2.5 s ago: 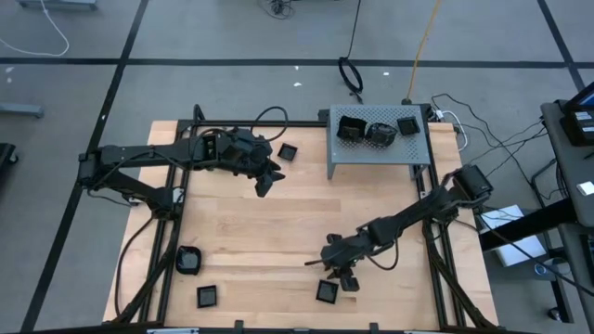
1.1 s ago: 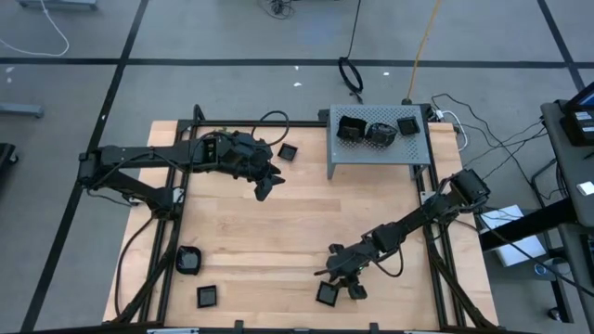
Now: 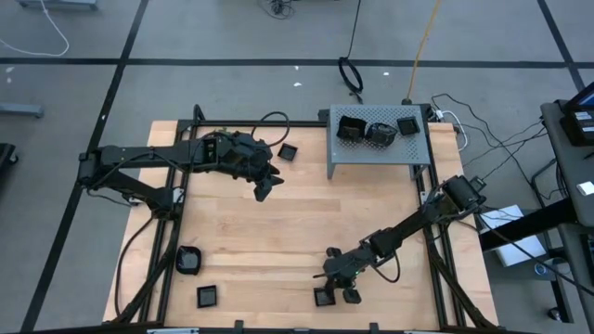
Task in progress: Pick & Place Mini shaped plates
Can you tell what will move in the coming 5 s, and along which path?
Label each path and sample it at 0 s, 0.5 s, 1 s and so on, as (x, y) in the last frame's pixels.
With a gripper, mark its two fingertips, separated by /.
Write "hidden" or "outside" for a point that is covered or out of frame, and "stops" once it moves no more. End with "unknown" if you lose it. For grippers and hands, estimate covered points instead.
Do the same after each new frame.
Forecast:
small black square dish: (324, 296) (328, 295) (326, 240) (342, 181) (374, 133) (392, 118) (401, 120) (410, 121) (412, 119) (408, 120) (407, 122)
robot's left gripper: (280, 173)/(283, 180) (280, 173)/(283, 181) (280, 173)/(283, 181) (280, 173)/(284, 180) (281, 161)/(286, 167) (289, 153)/(294, 158) (289, 153)/(294, 158) (286, 145)/(292, 151) stops
robot's right gripper: (326, 289)/(325, 288) (329, 286)/(329, 286) (330, 234)/(331, 234) (345, 175)/(345, 175) (385, 127)/(385, 127) (406, 115)/(406, 115) (405, 125)/(405, 125) (424, 123)/(424, 123) (420, 120)/(420, 120) (415, 120)/(415, 120) (415, 121)/(416, 121)

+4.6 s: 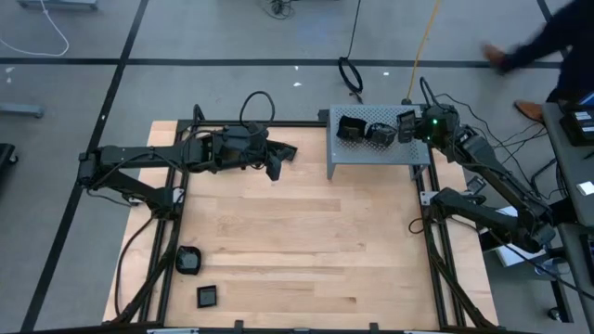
black rounded mini plate: (188, 260) (188, 260) (188, 260) (188, 260) (188, 260) (188, 260) (188, 260) (186, 260) (189, 257) (216, 238) (274, 202)
robot's left gripper: (286, 144)/(291, 151) (286, 145)/(292, 151) (286, 146)/(292, 151) (263, 191)/(268, 197) (236, 239)/(245, 243) (209, 251)/(219, 252) (194, 256)/(204, 256) (189, 257)/(199, 256) (193, 257)/(194, 256) (230, 246)/(231, 246) (274, 204)/(274, 204)
robot's right gripper: (415, 121)/(415, 121) (414, 120)/(417, 120) (404, 109)/(412, 106) (381, 116)/(386, 111) (375, 119)/(380, 113) (373, 112)/(378, 106) stops

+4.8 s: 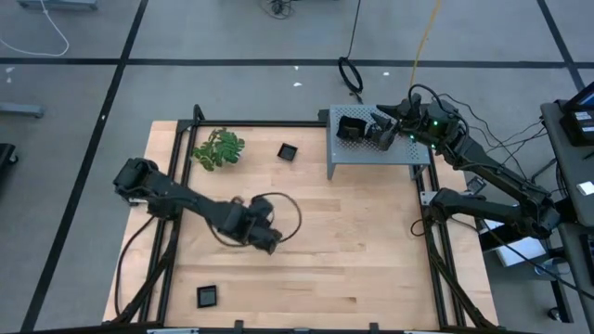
black rounded mini plate: (259, 211) (296, 189) (319, 191) (314, 204) (315, 208) (314, 210) (314, 211) (314, 211) (305, 207) (307, 203) (313, 185)
robot's left gripper: (262, 218)/(262, 218) (296, 197)/(296, 198) (321, 199)/(321, 200) (317, 214)/(317, 215) (317, 210)/(317, 215) (304, 192)/(306, 203) (279, 165)/(284, 176) (267, 165)/(272, 177) (265, 163)/(269, 175) (263, 159)/(267, 171) (263, 157)/(267, 169)
robot's right gripper: (372, 112)/(377, 106) (372, 112)/(376, 106) (369, 116)/(373, 110) (369, 117)/(373, 111) (363, 129)/(366, 123) (343, 153)/(345, 146) (338, 204)/(335, 197) (328, 220)/(323, 215) (317, 218)/(314, 212) (317, 213)/(317, 213) (321, 199)/(321, 199)

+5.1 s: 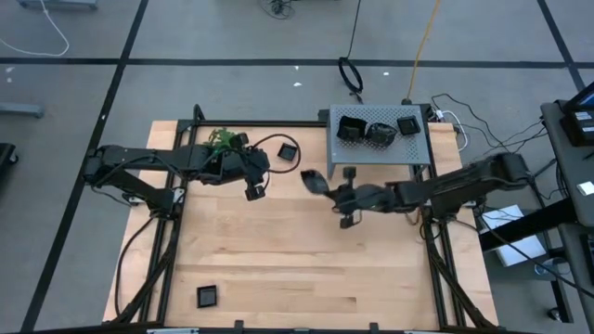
black rounded mini plate: (315, 182) (348, 154) (381, 125) (381, 130) (381, 135) stops
robot's left gripper: (263, 156)/(267, 168) (266, 148)/(271, 159) (272, 139)/(279, 150) (276, 135)/(283, 145) (277, 134)/(285, 143) (277, 134)/(285, 143) (277, 134)/(285, 143) (275, 131)/(283, 140) stops
robot's right gripper: (323, 193)/(323, 193) (375, 131)/(375, 131) (388, 141)/(388, 141) (392, 139)/(392, 139) (395, 144)/(395, 144) (393, 141)/(393, 140) (394, 141)/(394, 137) (389, 135)/(391, 130) (372, 137)/(376, 131) (365, 137)/(374, 133) (376, 126)/(386, 120)

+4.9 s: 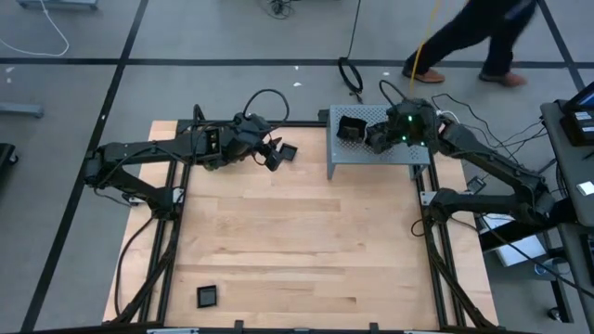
robot's right gripper: (371, 130)/(381, 124) (375, 142)/(386, 136) (367, 137)/(377, 129) (366, 136)/(377, 129) (365, 140)/(376, 135) (363, 145)/(372, 137) (367, 146)/(375, 139) (368, 145)/(372, 141) (374, 141)/(374, 141) (390, 141)/(390, 141) (387, 146)/(386, 146)

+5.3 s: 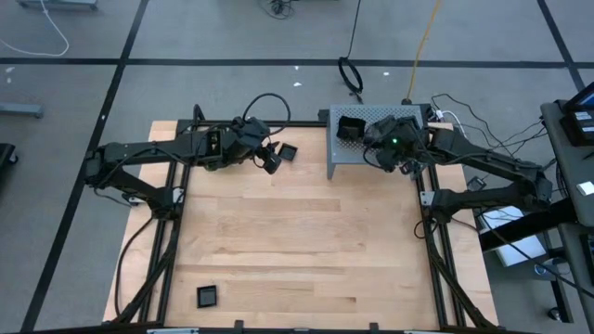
small black square dish: (288, 152) (288, 152) (288, 152) (288, 152) hidden hidden hidden hidden hidden (316, 204) (329, 225)
robot's left gripper: (270, 133)/(278, 141) (270, 133)/(278, 141) (270, 133)/(278, 141) (282, 149)/(287, 159) (290, 158)/(292, 168) (287, 159)/(288, 169) (288, 157)/(289, 166) (287, 160)/(287, 163) (296, 177)/(296, 178) (324, 219)/(323, 220) (328, 234)/(328, 234)
robot's right gripper: (384, 142)/(383, 140) (390, 138)/(387, 132) (384, 148)/(383, 141) (358, 137)/(361, 129) (357, 137)/(360, 129) (358, 138)/(361, 130) (358, 138)/(361, 130) (357, 141)/(360, 133) (356, 148)/(359, 140) (353, 143)/(356, 135) (346, 174)/(347, 167)

